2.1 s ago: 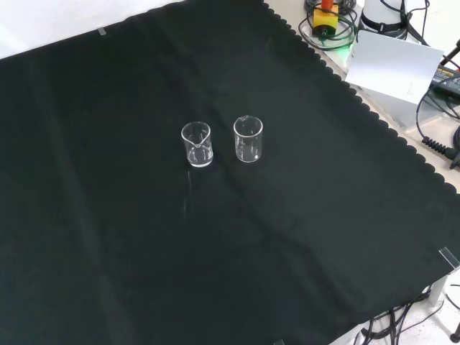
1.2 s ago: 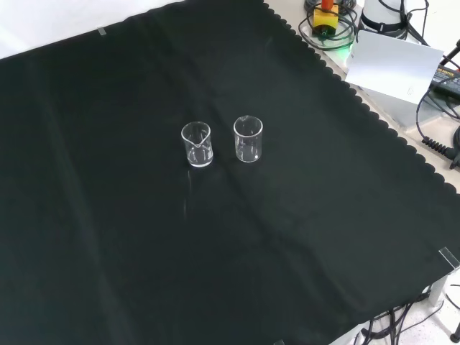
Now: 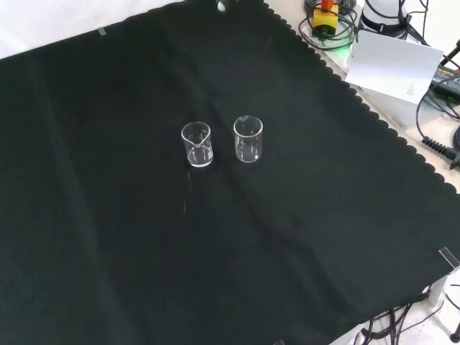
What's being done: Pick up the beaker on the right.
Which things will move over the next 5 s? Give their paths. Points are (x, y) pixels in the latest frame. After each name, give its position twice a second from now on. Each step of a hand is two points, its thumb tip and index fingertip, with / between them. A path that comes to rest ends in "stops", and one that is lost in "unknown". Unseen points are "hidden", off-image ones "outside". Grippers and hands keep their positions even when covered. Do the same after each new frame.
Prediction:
white robot hand: (221, 10)/(171, 0) (215, 56)/(164, 43) (217, 73)/(164, 63) (217, 89)/(164, 82) (219, 108)/(167, 105) (219, 114)/(169, 112) (217, 119)/(168, 120) (218, 126)/(170, 129) (218, 131)/(170, 135) (218, 134)/(170, 141) (218, 139)/(170, 145)

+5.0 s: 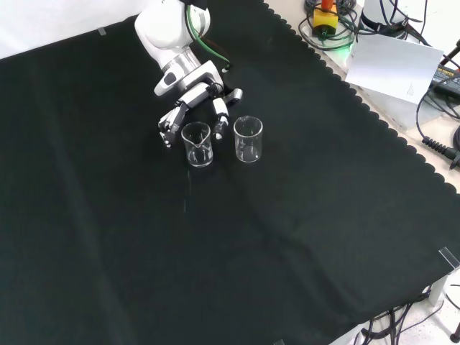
clear glass beaker: (198, 144) (198, 144) (198, 144) (197, 144) (196, 145) (199, 145) (197, 138) (186, 121) (183, 107) (187, 88) (208, 73)
white robot hand: (218, 139)/(170, 145) (216, 141)/(170, 148) (216, 145)/(174, 152) (216, 147)/(175, 155) (215, 148)/(176, 156) (218, 149)/(182, 158) (216, 145)/(182, 149) (204, 131)/(170, 129) (202, 117)/(168, 116) (208, 98)/(173, 98) (230, 82)/(195, 84)

